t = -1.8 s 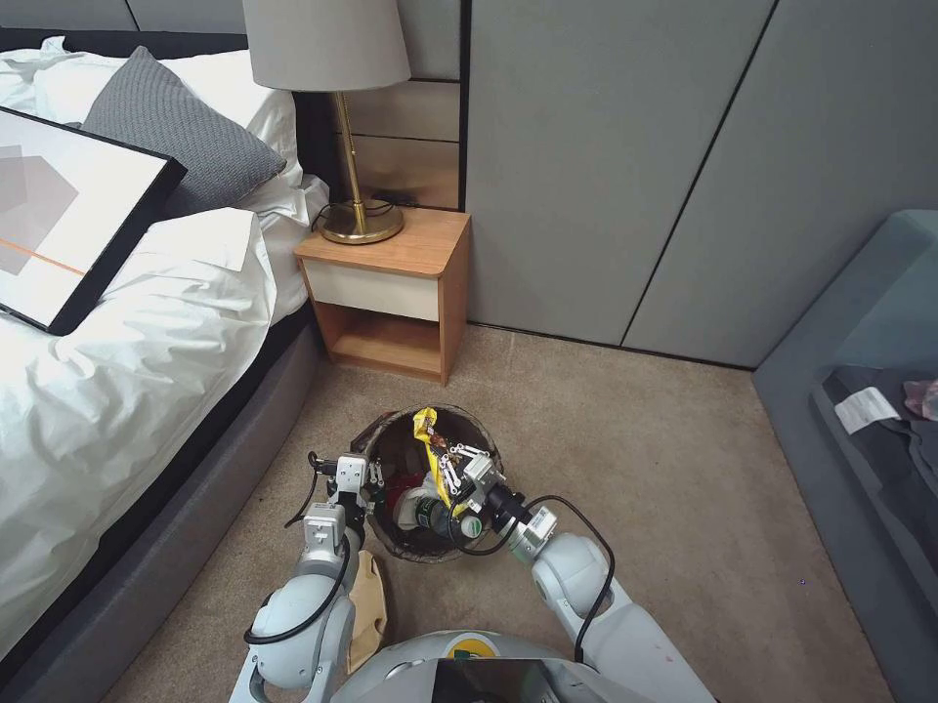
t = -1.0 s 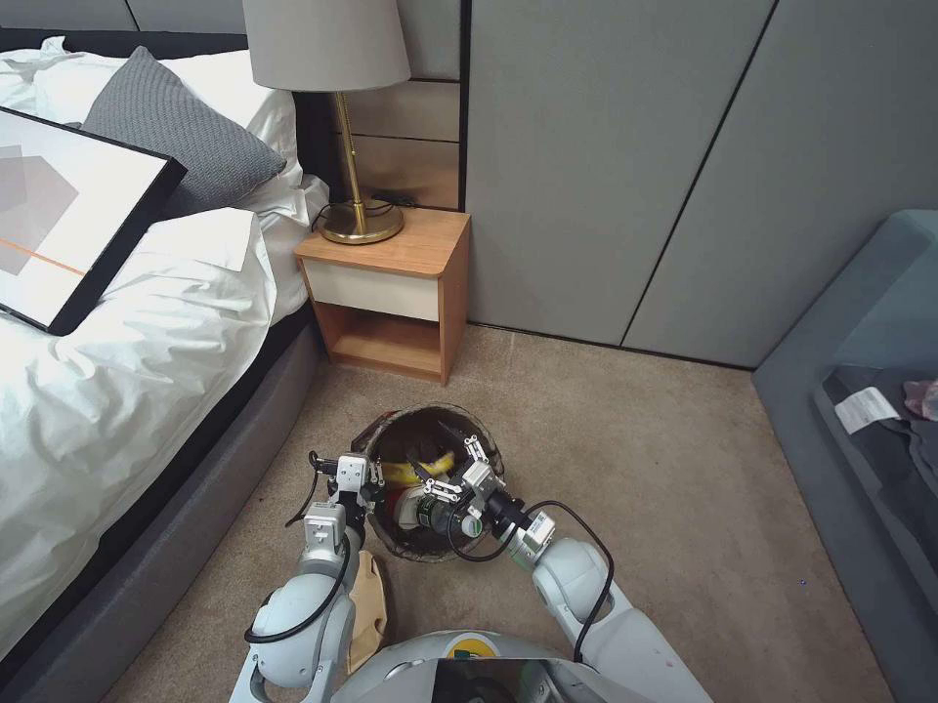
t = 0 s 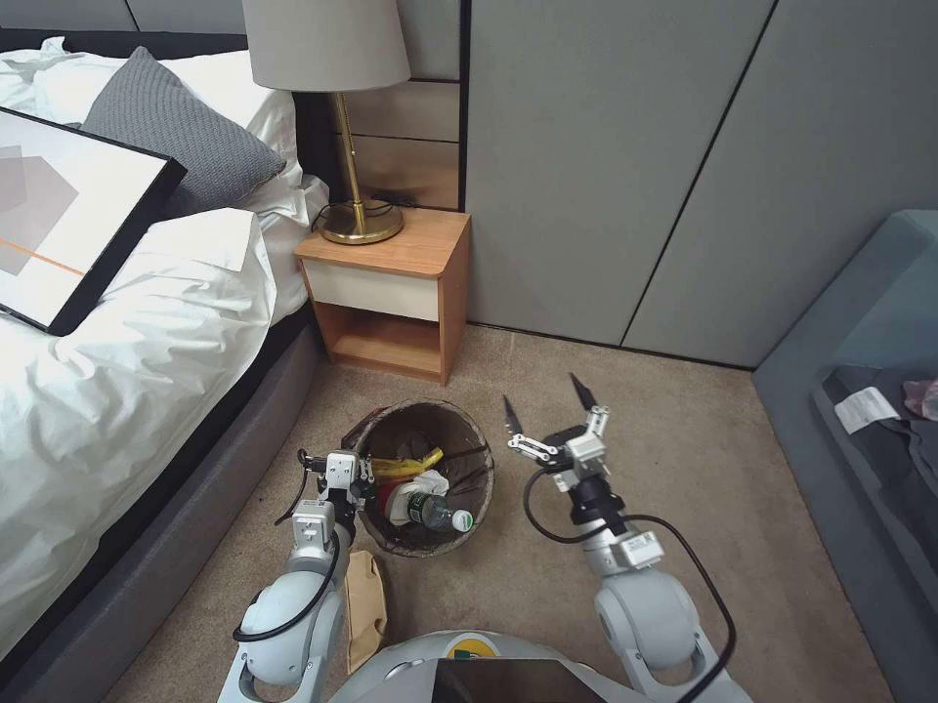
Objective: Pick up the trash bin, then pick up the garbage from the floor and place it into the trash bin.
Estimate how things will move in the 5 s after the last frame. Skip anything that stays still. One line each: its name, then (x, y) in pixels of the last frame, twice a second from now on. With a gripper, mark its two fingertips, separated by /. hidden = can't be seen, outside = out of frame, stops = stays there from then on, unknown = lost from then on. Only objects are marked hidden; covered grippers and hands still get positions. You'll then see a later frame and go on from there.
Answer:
red paper cup: hidden hidden hidden hidden (511, 444) (535, 450) (551, 454) stops
brown paper bag: (363, 612) (363, 612) (363, 612) (374, 605) (405, 591) (439, 579) (450, 576) stops
colorful snack wrapper: hidden hidden hidden hidden (189, 659) (215, 630) (232, 611) stops
robot's right gripper: (564, 375)/(502, 398) (629, 422)/(565, 429) (638, 418)/(573, 424) (640, 417)/(576, 422) (638, 412)/(574, 418) (639, 410)/(575, 415) (638, 407)/(574, 412) (629, 379)/(568, 386) (594, 375)/(544, 380) (585, 386)/(539, 391) (572, 411)/(531, 415)

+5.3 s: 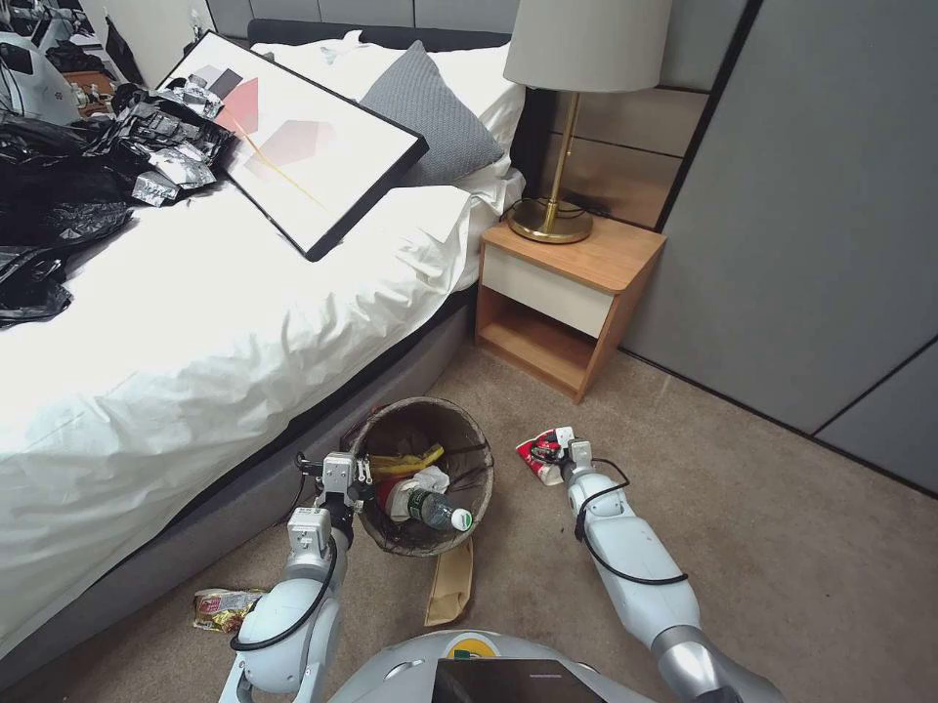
red paper cup: (545, 457) (546, 458) (547, 458) (548, 453) (544, 415) (509, 384) (457, 386) (419, 436) (419, 438) (412, 443) (408, 456)
robot's right gripper: (570, 432)/(531, 436) (567, 438)/(534, 441) (560, 445)/(546, 446) (560, 441)/(547, 442) (553, 427)/(552, 427) (540, 344)/(539, 344) (463, 376)/(463, 376) (429, 424)/(429, 424) (432, 432)/(429, 435) (444, 421)/(417, 445) (461, 410)/(419, 449)

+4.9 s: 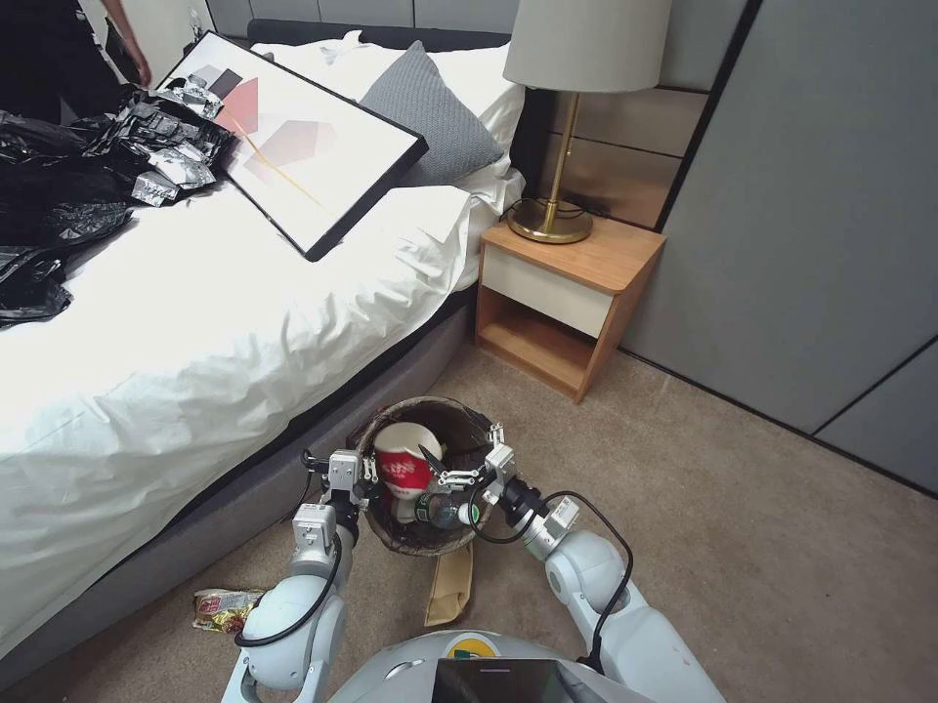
red paper cup: (407, 458) (412, 445) stops
brown paper bag: (450, 576) (450, 576) (450, 576) (450, 576) (450, 576) (465, 576) (494, 577) (506, 577) (506, 559) (504, 532) (503, 523)
colorful snack wrapper: (232, 611) (232, 611) (232, 611) (232, 611) (232, 611) (254, 592) (301, 555) (319, 540) (327, 523) (333, 501) (333, 494)
robot's right gripper: (458, 412)/(417, 449) (463, 411)/(421, 456) (545, 380)/(488, 409) (624, 428)/(561, 437) (622, 429)/(560, 436) (629, 425)/(567, 428) (619, 419)/(559, 424) (617, 414)/(557, 419) stops

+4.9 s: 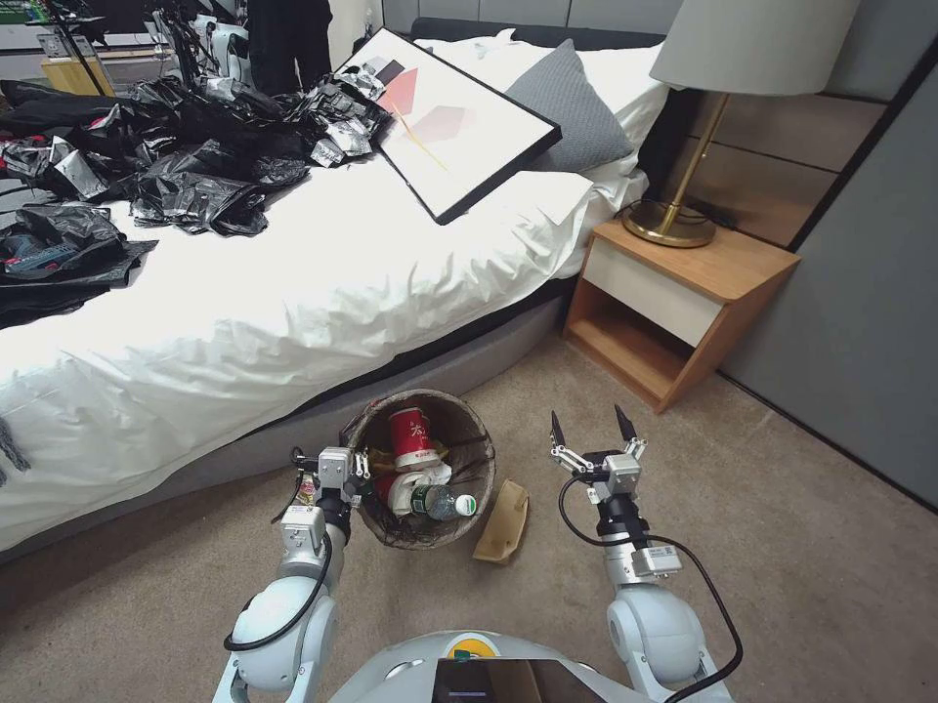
brown paper bag: (503, 523) (503, 523) (503, 523) (503, 523) (503, 523) (504, 521) (505, 507) (495, 456) (486, 405) (462, 374) (424, 429)
robot's right gripper: (612, 413)/(552, 419) (610, 402)/(551, 409) (579, 435)/(531, 434) (536, 502)/(494, 504) (528, 516)/(488, 519) (520, 513)/(499, 515) (514, 510)/(514, 510) (520, 497)/(520, 497) (540, 396)/(540, 396) (476, 360)/(476, 360) (428, 421)/(428, 422)

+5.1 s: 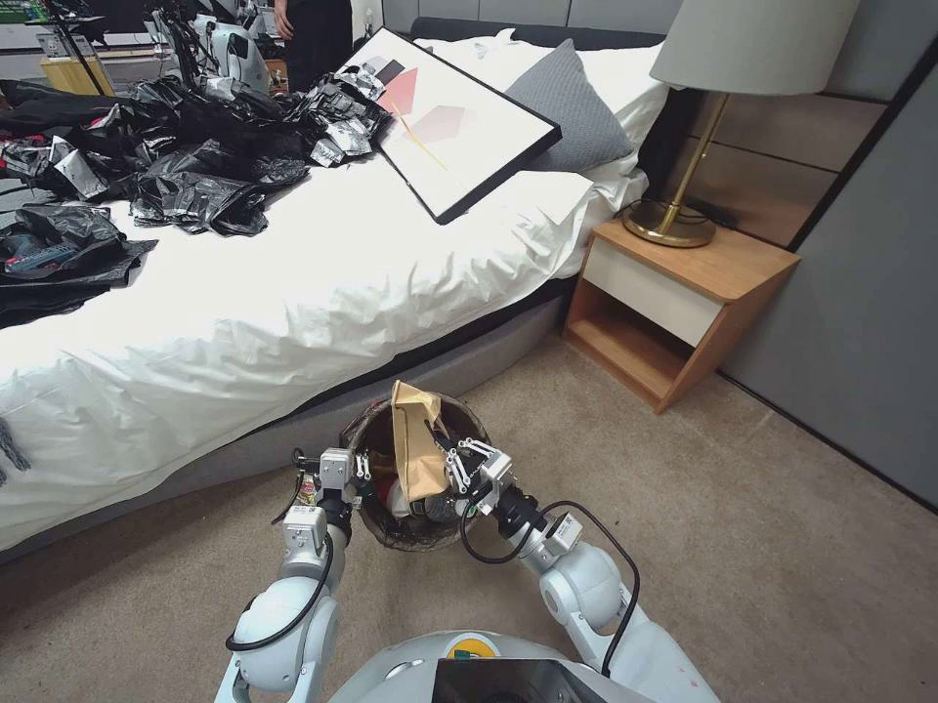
colorful snack wrapper: (333, 494) (333, 494) (333, 494) (333, 494) (333, 494) (333, 494) (335, 492) hidden hidden hidden (528, 471)
robot's right gripper: (427, 424)/(427, 424) (430, 429)/(420, 439) (443, 420)/(408, 453) (463, 401)/(413, 448) (554, 365)/(489, 391) (622, 431)/(560, 435) (618, 424)/(557, 429) (618, 415)/(557, 420) (617, 409)/(556, 414) stops

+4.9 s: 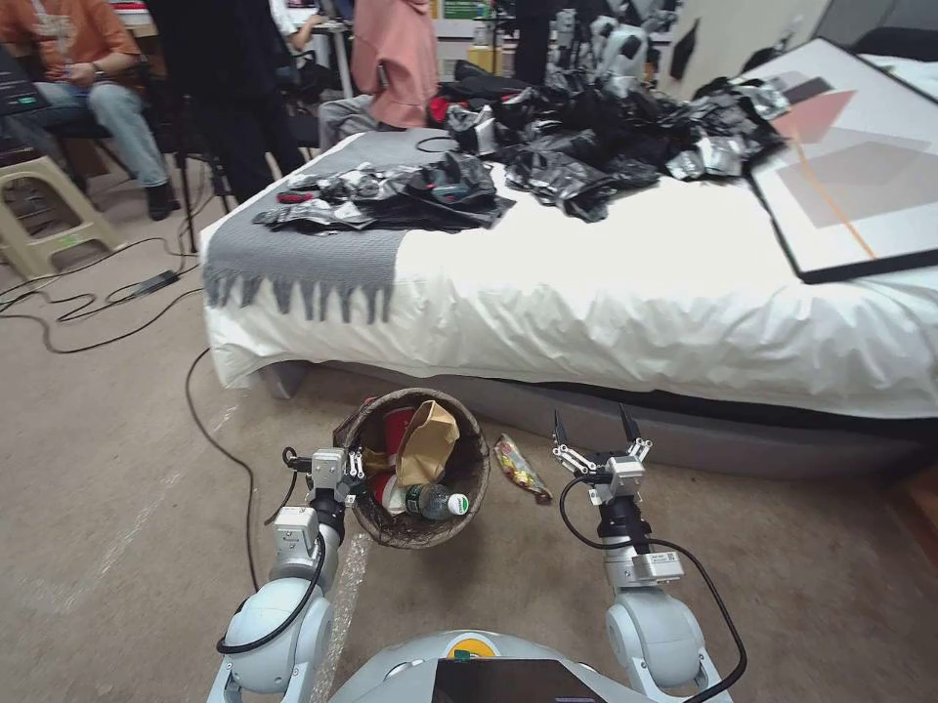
colorful snack wrapper: (520, 469) (561, 482) (585, 491) (585, 491) (585, 491) (585, 491) (585, 490) (584, 489) (583, 486) (583, 483) (541, 432)
robot's right gripper: (617, 406)/(556, 411) (618, 405)/(556, 410) (621, 404)/(560, 410) (630, 408)/(572, 414) (606, 443)/(558, 446) (592, 469)/(550, 474) (598, 471)/(556, 475) (599, 486)/(566, 488) (589, 488)/(579, 489) (584, 484)/(584, 484) (579, 469)/(579, 469)

